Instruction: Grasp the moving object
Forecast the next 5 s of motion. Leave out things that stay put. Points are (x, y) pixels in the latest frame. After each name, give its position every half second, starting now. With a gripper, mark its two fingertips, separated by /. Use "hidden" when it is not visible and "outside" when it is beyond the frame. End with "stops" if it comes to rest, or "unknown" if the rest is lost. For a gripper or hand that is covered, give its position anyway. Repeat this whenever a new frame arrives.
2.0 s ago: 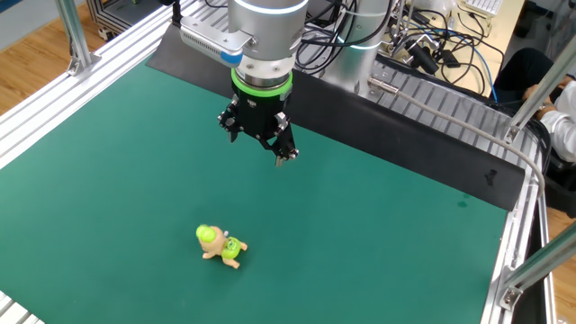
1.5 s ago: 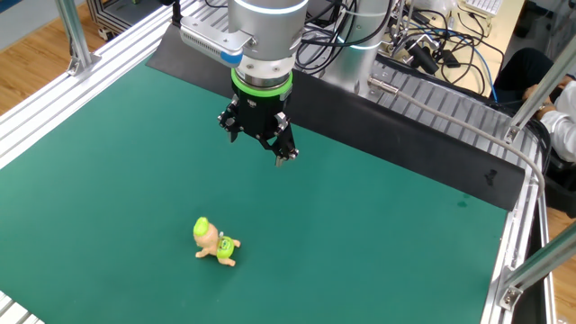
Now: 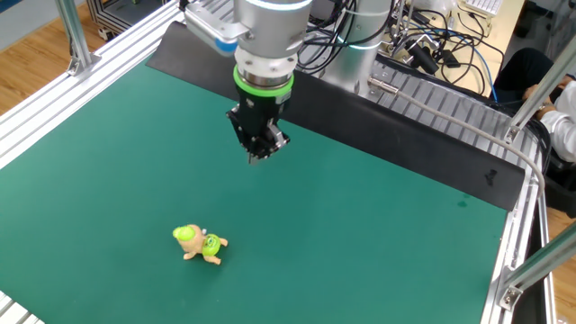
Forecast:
crawling baby doll with green hat: (200, 244) (195, 243) (191, 242) (187, 241) (182, 241) (178, 244) (174, 244) (168, 244) (164, 245) (160, 247) (157, 248)
gripper: (254, 162)/(254, 162) (243, 173)/(243, 173) (235, 183)/(235, 183) (228, 180)/(228, 180) (224, 182)/(224, 182) (217, 196)/(217, 196) (212, 194)/(212, 194) (203, 195)/(203, 195) (193, 207)/(192, 205) (194, 218)/(179, 202) (200, 231)/(171, 199)

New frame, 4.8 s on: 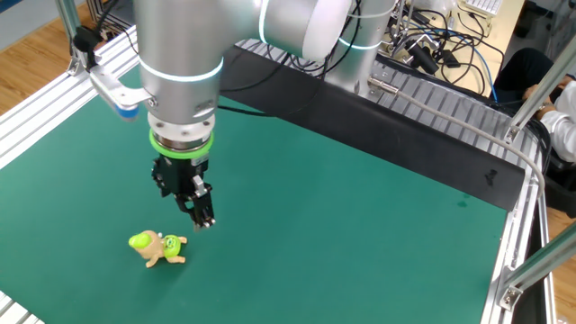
gripper: (194, 227)/(170, 202) (202, 230)/(170, 197) (204, 228)/(167, 199) (204, 228)/(166, 202) (199, 233)/(162, 204) (183, 244)/(146, 215) (178, 245)/(151, 222) (169, 253)/(144, 229) (163, 258)/(142, 232) (160, 262)/(143, 233) (160, 265)/(144, 236)

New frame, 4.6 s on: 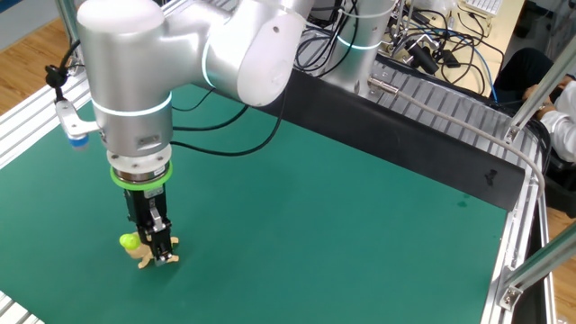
crawling baby doll with green hat: (148, 248) (148, 249) (148, 253) (147, 257) stops
gripper: (160, 262)/(143, 233) (160, 265)/(144, 236) (158, 259)/(148, 242) (155, 257)/(149, 247) (155, 257)/(149, 247) (155, 257)/(149, 247) (155, 257)/(149, 247) (157, 262)/(152, 252) (163, 268)/(151, 246) (164, 269)/(153, 248) (164, 269)/(154, 252)

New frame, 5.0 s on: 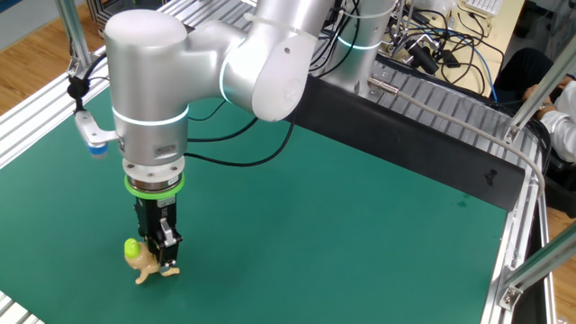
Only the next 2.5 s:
crawling baby doll with green hat: (149, 259) (150, 258) (150, 252) (153, 244) (156, 236) (157, 232)
gripper: (164, 269)/(154, 252) (162, 267)/(154, 253) (164, 260)/(155, 246) (170, 245)/(160, 232) (175, 238)/(164, 225) (176, 237)/(165, 225)

